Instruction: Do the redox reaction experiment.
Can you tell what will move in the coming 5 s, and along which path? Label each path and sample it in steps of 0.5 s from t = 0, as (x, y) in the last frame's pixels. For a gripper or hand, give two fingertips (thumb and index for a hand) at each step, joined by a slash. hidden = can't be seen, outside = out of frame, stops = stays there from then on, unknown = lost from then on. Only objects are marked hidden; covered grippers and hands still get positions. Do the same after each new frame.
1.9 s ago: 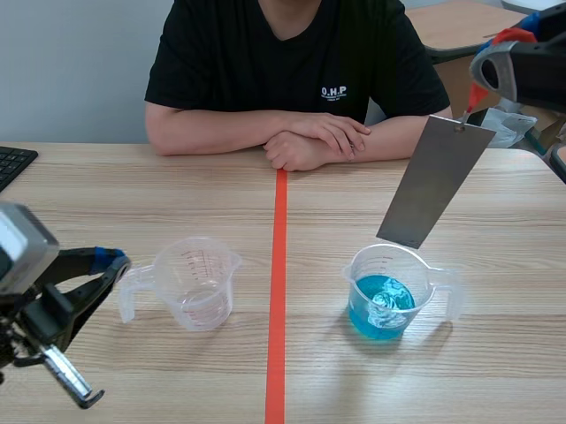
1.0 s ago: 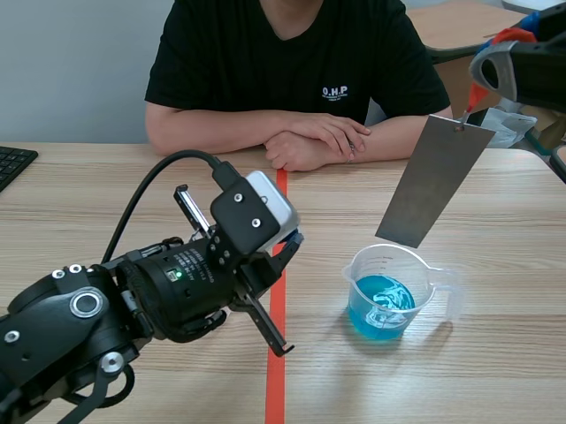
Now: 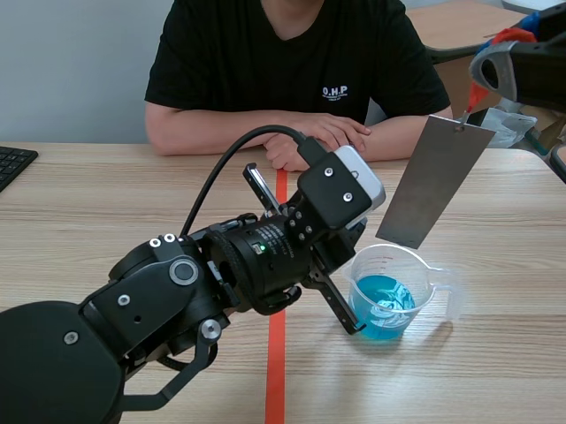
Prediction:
metal plate with red-taped hook: (440, 170) (440, 170) (440, 170) (440, 170) (440, 170) (440, 170) (438, 161) (410, 132) (322, 127) (230, 145) (173, 168)
robot's left gripper: (354, 214)/(354, 214) (356, 214)/(356, 214) (355, 215)/(355, 215) (321, 236)/(321, 236) (181, 238)/(181, 238) (24, 380)/(24, 380) outside outside outside outside outside
robot's right gripper: (484, 71)/(485, 68) (484, 71)/(485, 68) (484, 71)/(485, 68) (484, 71)/(485, 68) (484, 71)/(485, 68) (484, 71)/(485, 68) (483, 70)/(485, 67) (461, 24)/(462, 21) (340, 21)/(341, 18) (225, 45)/(227, 43) (147, 79)/(149, 76)

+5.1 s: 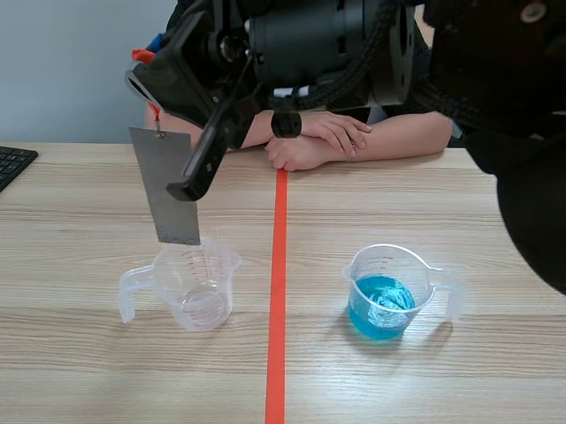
metal plate with red-taped hook: (166, 171) (175, 191) (185, 210) (194, 230) (189, 248) (177, 282) (170, 299) stops
robot's left gripper: outside outside outside outside outside outside outside outside outside outside/(31, 396) outside/(81, 256)
robot's right gripper: (140, 82)/(142, 79) (118, 91)/(120, 88) (153, 141)/(155, 138) (171, 175)/(172, 173) (167, 203)/(168, 201) (114, 260)/(157, 172) (112, 281)/(169, 192) (258, 196)/(324, 117) (325, 342)/(391, 245) (369, 375)/(440, 271) (382, 350)/(454, 251)

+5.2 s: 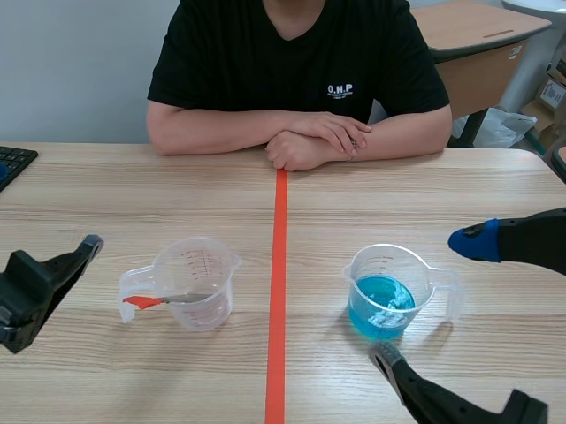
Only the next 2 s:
human hand on the left: (347, 124)/(371, 130) (347, 124)/(371, 130) (348, 125)/(371, 131) (154, 135)/(165, 136) (0, 143)/(0, 140)
robot's left gripper: outside/(86, 234) (83, 172)/(167, 231) (102, 176)/(188, 239) (83, 167)/(170, 224) (83, 167)/(170, 224)

